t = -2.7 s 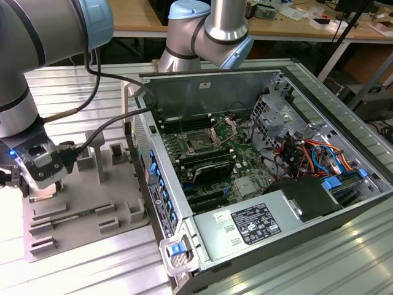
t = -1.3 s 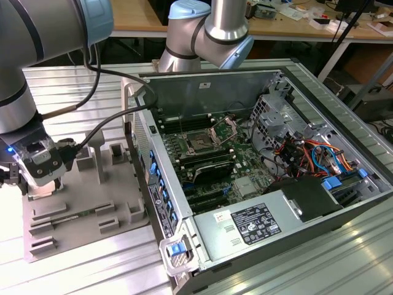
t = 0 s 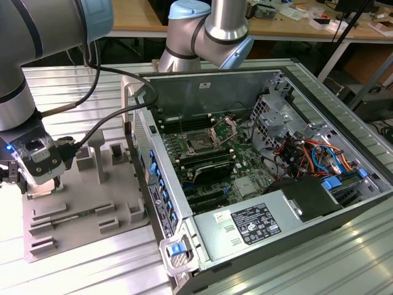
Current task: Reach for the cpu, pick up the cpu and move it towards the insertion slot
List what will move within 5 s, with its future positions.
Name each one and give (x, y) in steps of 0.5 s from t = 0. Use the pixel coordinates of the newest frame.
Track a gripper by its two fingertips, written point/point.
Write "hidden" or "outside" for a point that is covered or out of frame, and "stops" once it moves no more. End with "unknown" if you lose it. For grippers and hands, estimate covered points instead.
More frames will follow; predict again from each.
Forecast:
silver square CPU: (41, 187) (41, 186) (40, 185) (40, 185) (40, 184) (39, 183) (39, 182) (38, 182) stops
gripper: (55, 180)/(27, 187) (55, 180)/(27, 186) (55, 179)/(27, 186) (55, 178)/(26, 185) (54, 178)/(26, 184) (54, 177)/(25, 183) (54, 176)/(25, 183) (54, 175)/(25, 182) stops

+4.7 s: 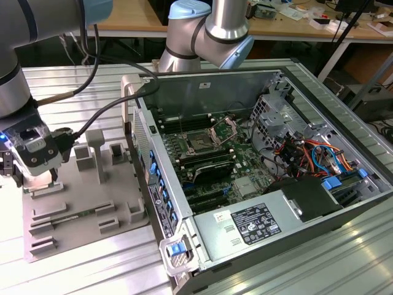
silver square CPU: (37, 179) (37, 179) (37, 178) (36, 177) (36, 176) (35, 175) (35, 175) (35, 173) (34, 172) stops
gripper: (53, 174)/(24, 180) (53, 173)/(23, 179) (52, 172)/(23, 179) (52, 172)/(22, 178) (52, 171)/(22, 177) (51, 170)/(21, 176) (51, 169)/(21, 175) (51, 168)/(20, 175) stops

